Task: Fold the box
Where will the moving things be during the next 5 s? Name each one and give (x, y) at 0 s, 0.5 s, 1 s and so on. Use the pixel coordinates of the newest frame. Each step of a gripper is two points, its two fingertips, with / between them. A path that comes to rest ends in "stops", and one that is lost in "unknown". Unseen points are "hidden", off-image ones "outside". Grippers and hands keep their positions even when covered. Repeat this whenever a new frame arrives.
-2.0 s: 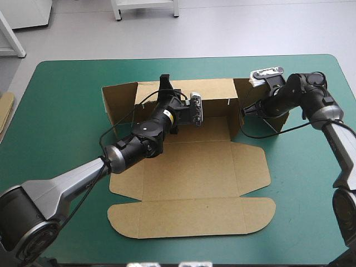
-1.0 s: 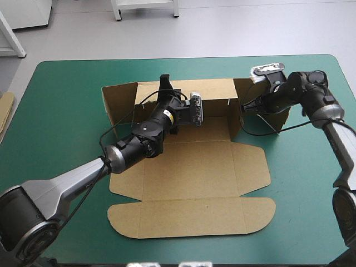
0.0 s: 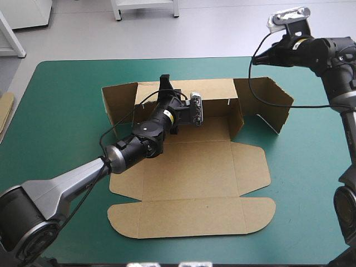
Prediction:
right gripper: (259, 59)/(260, 62) (255, 66)/(258, 69) (252, 74)/(255, 76) (252, 76)/(255, 79) (254, 91)/(257, 95) (246, 115)/(248, 118) (241, 126)/(242, 129) (242, 119)/(243, 122) (230, 117)/(231, 121) (222, 118)/(224, 122) (218, 116)/(221, 121)

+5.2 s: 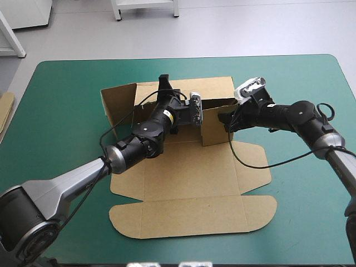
brown cardboard box: (187, 159) (186, 158) (186, 157) (186, 157) (187, 160) (193, 165) (194, 166) (197, 167) (202, 168) (211, 174) (219, 181)
left gripper: (179, 96)/(180, 116) (179, 96)/(180, 116) (178, 96)/(179, 116) (178, 96)/(179, 116) (180, 95)/(182, 118) (189, 98)/(195, 121) (183, 91)/(197, 114) (133, 90)/(144, 106) (67, 94)/(68, 99) (63, 101)/(63, 105) (67, 107)/(67, 111)
right gripper: (218, 115)/(220, 120) (215, 111)/(218, 116) (223, 106)/(226, 108) (227, 104)/(232, 103) (228, 103)/(233, 102) (228, 103)/(232, 102) (228, 103)/(232, 102) (231, 101)/(235, 100) (236, 98)/(240, 97) (242, 98)/(246, 97) (249, 101)/(253, 100)

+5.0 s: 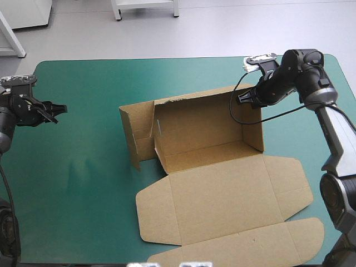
brown cardboard box: (219, 181) (220, 178) (220, 174) (217, 167) (218, 167) (218, 163) (219, 159) (220, 154) (212, 129) (216, 129) (224, 127)
left gripper: (67, 107)/(67, 111) (70, 110)/(70, 113) (72, 110)/(72, 113) (72, 110)/(72, 113) (72, 110)/(72, 113) (75, 110)/(75, 113) (78, 110)/(78, 113) (81, 109)/(81, 113) (112, 99)/(112, 104) (144, 87)/(144, 89) (160, 82)/(160, 85)
right gripper: (249, 101)/(253, 100) (245, 99)/(249, 98) (240, 106)/(248, 105) (248, 84)/(257, 87) (232, 90)/(243, 95) (236, 90)/(245, 93) (241, 90)/(247, 91) (246, 89)/(250, 89) (257, 68)/(261, 68) (256, 68)/(261, 67) (259, 68)/(264, 67)

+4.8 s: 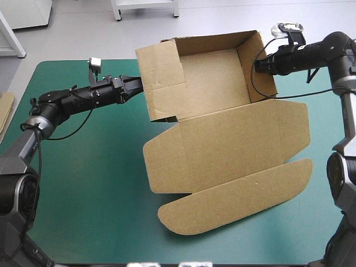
brown cardboard box: (221, 129) (225, 126) (220, 129) (204, 131) (193, 132) (189, 141) (191, 152) (192, 159) stops
left gripper: (152, 82)/(152, 84) (168, 83)/(167, 86) (168, 81)/(163, 85) (155, 89)/(146, 91) (146, 92)/(136, 94) (142, 100)/(133, 101) (141, 109)/(135, 110) (145, 113)/(140, 113) (148, 114)/(142, 114) (152, 108)/(144, 108) (155, 100)/(145, 100)
right gripper: (259, 68)/(263, 68) (259, 68)/(263, 68) (254, 73)/(258, 73) (236, 74)/(241, 74) (228, 76)/(232, 75) (224, 85)/(228, 85) (226, 97)/(230, 97) (229, 106)/(234, 105) (230, 108)/(235, 107) (230, 101)/(236, 101) (230, 92)/(238, 93)

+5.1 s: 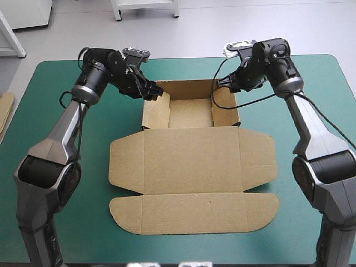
brown cardboard box: (192, 159) (192, 159) (192, 159) (193, 159) (195, 159) (252, 150) (297, 149) (309, 152) stops
left gripper: (156, 98)/(146, 98) (127, 117)/(111, 115) (98, 137)/(76, 131) (76, 153)/(50, 146) (67, 165)/(39, 159) (66, 165)/(39, 160) (63, 164)/(36, 158) (59, 163)/(32, 157) (49, 163)/(20, 158) (59, 182)/(33, 176) (68, 201)/(45, 195)
right gripper: (230, 91)/(239, 91) (229, 92)/(237, 92) (228, 94)/(236, 94) (228, 99)/(235, 99) (231, 110)/(235, 110) (282, 102)/(286, 101) (341, 106)/(344, 106) (355, 113)/(355, 113) outside outside outside

